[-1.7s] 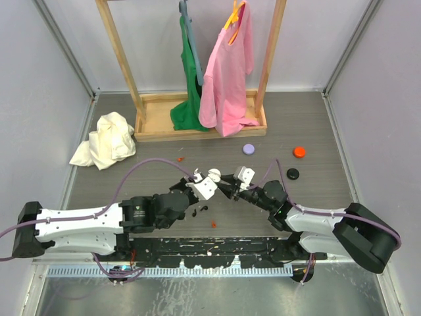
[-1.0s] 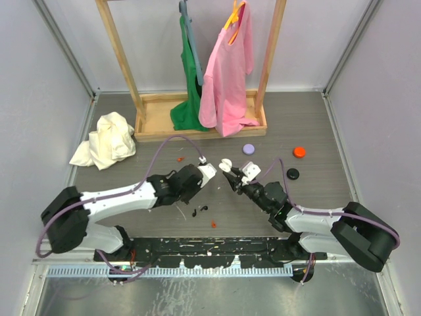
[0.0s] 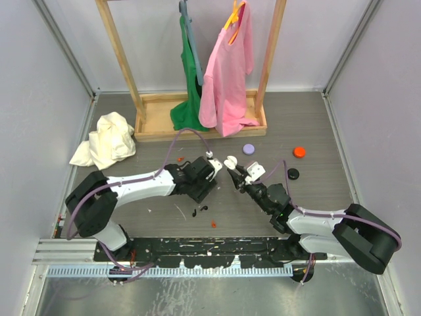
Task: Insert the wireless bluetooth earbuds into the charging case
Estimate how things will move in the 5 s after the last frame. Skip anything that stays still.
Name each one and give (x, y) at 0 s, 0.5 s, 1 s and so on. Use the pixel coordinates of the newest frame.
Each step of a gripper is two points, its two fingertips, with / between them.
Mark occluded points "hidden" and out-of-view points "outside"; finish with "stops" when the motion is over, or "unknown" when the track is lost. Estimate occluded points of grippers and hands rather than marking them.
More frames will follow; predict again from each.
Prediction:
white charging case: (230, 163) (231, 162) (232, 162) (231, 162) (230, 163) (226, 165) (224, 168) stops
robot's left gripper: (191, 187)/(202, 196) (188, 188)/(199, 191) (192, 192)/(199, 193) (195, 194)/(199, 194) (194, 187)/(197, 187) (196, 170)/(198, 171) (208, 164)/(211, 165) (221, 162)/(223, 164) (225, 166)/(228, 167) (224, 167)/(227, 168) (225, 169)/(227, 171)
robot's right gripper: (228, 168)/(233, 164) (229, 167)/(234, 164) (229, 168)/(234, 164) (229, 168)/(234, 164) (228, 169)/(233, 165) (224, 171)/(229, 166) (221, 175)/(225, 170) stops

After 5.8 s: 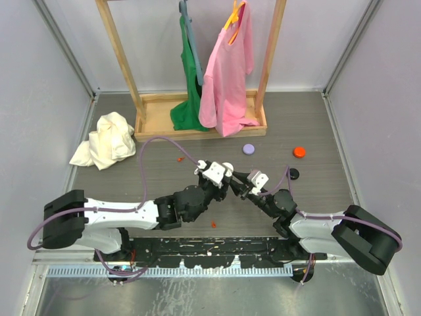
robot's left gripper: (221, 169)/(232, 176) (205, 166)/(217, 171) (205, 164)/(217, 169) (212, 168)/(223, 174) (218, 166)/(228, 172) (202, 164)/(215, 168) (190, 165)/(201, 167) (193, 163)/(204, 164) (197, 167)/(206, 169) (200, 175)/(209, 176) (193, 181)/(202, 183)

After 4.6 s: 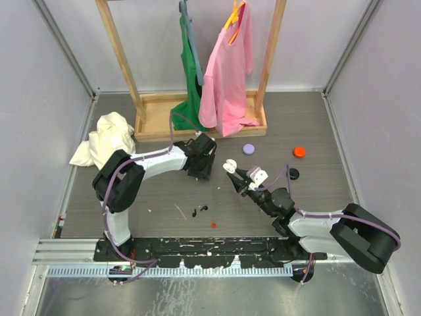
white earbud: (197, 177) hidden (194, 176) (194, 177) (192, 178) (190, 173) (196, 163) hidden hidden hidden hidden
robot's left gripper: (199, 177)/(208, 179) (192, 179)/(201, 181) (194, 171)/(201, 173) (193, 173)/(198, 175) (193, 175)/(196, 175) (190, 167)/(192, 168) (195, 157)/(197, 158) (212, 155)/(214, 156) (222, 160)/(224, 161) stops

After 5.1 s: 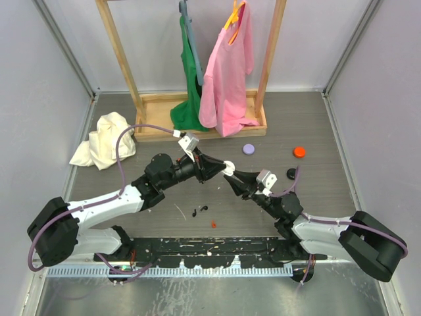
white charging case: (228, 168) (228, 169) (222, 171) (216, 176) (212, 180) (218, 176) (241, 166) (252, 162) stops
robot's left gripper: (224, 163)/(225, 165) (222, 165)/(226, 170) (211, 163)/(221, 172) (208, 169)/(217, 176) (211, 175)/(215, 180) (192, 171)/(203, 177) (156, 176)/(177, 178) (152, 174)/(173, 177) (153, 174)/(173, 176) (154, 175)/(174, 177) (159, 176)/(179, 179)
robot's right gripper: (225, 174)/(229, 169) (225, 175)/(229, 170) (222, 178)/(225, 172) (211, 181)/(214, 175) (209, 185)/(211, 179) (217, 176)/(220, 172) (247, 164)/(251, 165) (251, 160)/(260, 164) (278, 158)/(297, 166) (286, 172)/(302, 178) (284, 173)/(296, 177)

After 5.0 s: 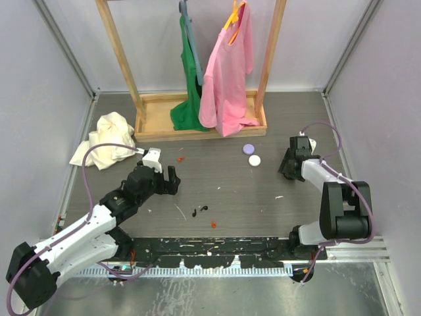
black charging case: (290, 174) hidden hidden hidden hidden (213, 184) (214, 183) (211, 179) (206, 172) (204, 172) (203, 176)
robot's left gripper: (159, 176)/(179, 179) (172, 176)/(189, 183) (185, 171)/(197, 186) (200, 167)/(206, 188) (209, 171)/(211, 189) (213, 178)/(214, 189) (214, 180)/(214, 188) (207, 179)/(208, 181) (202, 172)/(203, 175) (199, 173)/(200, 175) (199, 177)/(200, 179)
robot's right gripper: (284, 173)/(296, 177) (255, 172)/(268, 173) (232, 168)/(242, 164) (216, 179)/(224, 170) (211, 186)/(217, 176) (211, 190)/(217, 180) (212, 191)/(218, 180) (213, 175)/(220, 160) (211, 183)/(216, 165) (209, 178)/(211, 164) (206, 178)/(206, 172)

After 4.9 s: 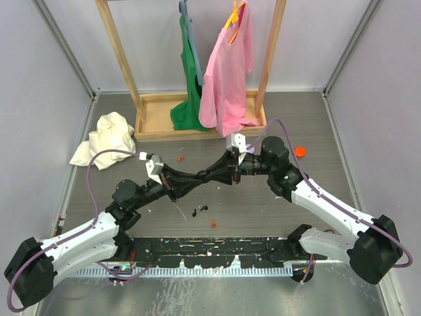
black charging case: (203, 175) (202, 178) (203, 182) (204, 184) (203, 186) (201, 185) (185, 168) (173, 165) (166, 164) stops
robot's left gripper: (199, 177)/(200, 179) (197, 178)/(199, 185) (199, 178)/(203, 189) (203, 184)/(204, 187) (201, 188)/(202, 192) (198, 186)/(199, 190) (183, 172)/(185, 174) (170, 167)/(173, 169) (166, 167)/(169, 169) stops
robot's right gripper: (206, 177)/(206, 171) (205, 178)/(205, 172) (206, 182)/(206, 176) (206, 184)/(206, 178) (206, 185)/(205, 178) (206, 178)/(207, 166) (209, 184)/(214, 174) (207, 206)/(212, 198) (206, 211)/(212, 202) (215, 194)/(222, 187) (205, 195)/(213, 190)

